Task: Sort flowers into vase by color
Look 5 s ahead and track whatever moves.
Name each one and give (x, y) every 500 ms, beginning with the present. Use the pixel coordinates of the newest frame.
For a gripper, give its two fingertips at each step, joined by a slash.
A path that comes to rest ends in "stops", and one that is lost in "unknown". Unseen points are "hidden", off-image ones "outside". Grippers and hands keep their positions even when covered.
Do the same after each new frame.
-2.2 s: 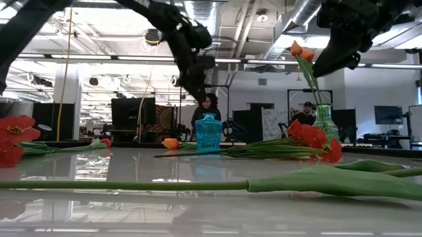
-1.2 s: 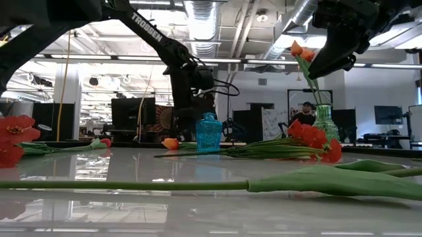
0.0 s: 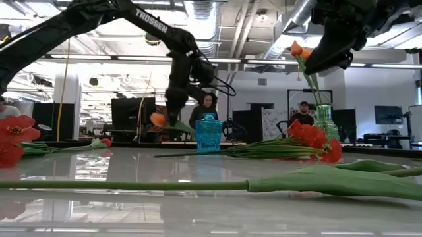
orange tulip: (190, 130) (191, 101) (189, 61) (188, 35) (190, 30) (190, 28) (192, 30) (194, 39) (228, 34) (269, 26) (311, 18)
robot's left gripper: (172, 126)/(172, 126) (174, 100)/(174, 100) (170, 59)/(170, 59) (168, 34)/(168, 34) (169, 32)/(169, 32) (169, 30)/(169, 30) (169, 31)/(169, 30) (174, 16)/(173, 11) outside outside outside
robot's right gripper: (305, 66)/(305, 73) (294, 48)/(294, 57) (263, 7)/(262, 10) (220, 5)/outside (218, 31)/(216, 21) (219, 35)/(218, 27) (216, 32)/(215, 32) (214, 52)/(214, 51) (232, 10)/(232, 10) outside (306, 22)/(306, 23)

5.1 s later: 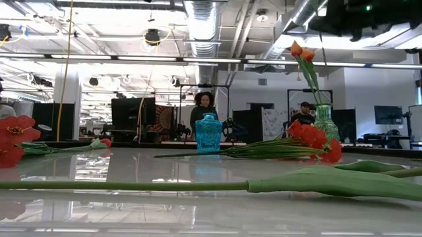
orange tulip: (319, 16) (326, 30) (327, 43) (321, 55) (317, 72) (315, 85) stops
robot's left gripper: outside outside outside outside outside outside outside (174, 1)/outside (190, 40)/(188, 29) (219, 119)/(217, 115) (217, 147)/(216, 149)
robot's right gripper: (309, 27)/(309, 27) (317, 45)/(317, 45) (317, 52)/(318, 53) (313, 60)/(313, 60) (309, 65)/(312, 66) (303, 61)/(309, 63) (308, 57)/(315, 56) (308, 41)/(314, 41) (297, 18)/(299, 21) (304, 33)/(303, 38) (312, 43)/(310, 49)

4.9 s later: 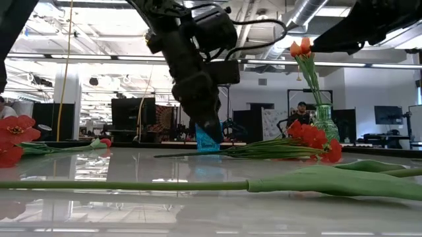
bunch of small red flowers: (270, 146) (273, 147) (265, 119) (242, 51) hidden hidden hidden (193, 9) (195, 13) (196, 16) (197, 17)
robot's left gripper: (221, 142)/(219, 143) (212, 160)/(212, 162) (221, 143)/(221, 143) (206, 66)/(206, 66) outside outside outside outside outside (212, 3)/(212, 3) (212, 3)/(212, 3)
robot's right gripper: (313, 43)/(310, 49) (312, 43)/(309, 49) (312, 42)/(309, 48) (310, 40)/(308, 46) (304, 40)/(303, 46) (280, 8)/(278, 18) outside outside outside outside/(216, 2) outside

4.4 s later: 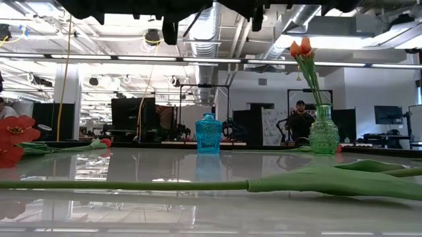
bunch of small red flowers: (196, 16) (196, 17) (197, 18) (202, 19) (203, 21) (202, 21) (202, 22) hidden hidden hidden hidden
robot's left gripper: (212, 1)/(212, 1) (212, 3)/(212, 3) (212, 3)/(212, 0) (210, 12)/outside (209, 8)/outside (209, 9)/(208, 3) (209, 14)/(208, 8) (209, 9)/(209, 9) outside outside outside
robot's right gripper: outside outside outside outside outside outside outside outside outside/(212, 3) outside/(217, 5) outside/(218, 8)

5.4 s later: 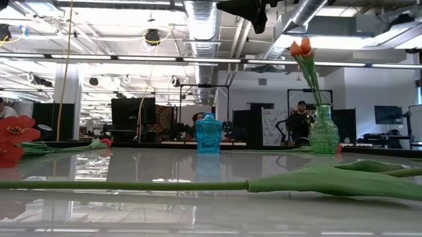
robot's left gripper: outside outside outside outside outside outside outside outside (48, 51)/(42, 44) (90, 54)/(90, 51) (110, 68)/(110, 65)
robot's right gripper: outside/(218, 6) outside/(218, 1) outside/(218, 2) outside/(219, 12) outside/(219, 11) outside/(220, 13) outside/(219, 10) outside/(219, 7) (256, 11)/(252, 29) (336, 60)/(318, 72) outside/(384, 94)

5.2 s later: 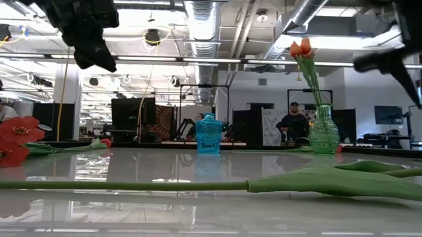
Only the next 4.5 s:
robot's left gripper: (115, 70)/(114, 67) (116, 68)/(116, 64) (116, 67)/(116, 64) (116, 67)/(116, 64) (115, 66)/(115, 63) (124, 58)/(123, 54) (154, 15)/(153, 10) outside outside outside
robot's right gripper: outside/(421, 106) outside outside outside outside (353, 27)/(350, 27) outside outside outside outside

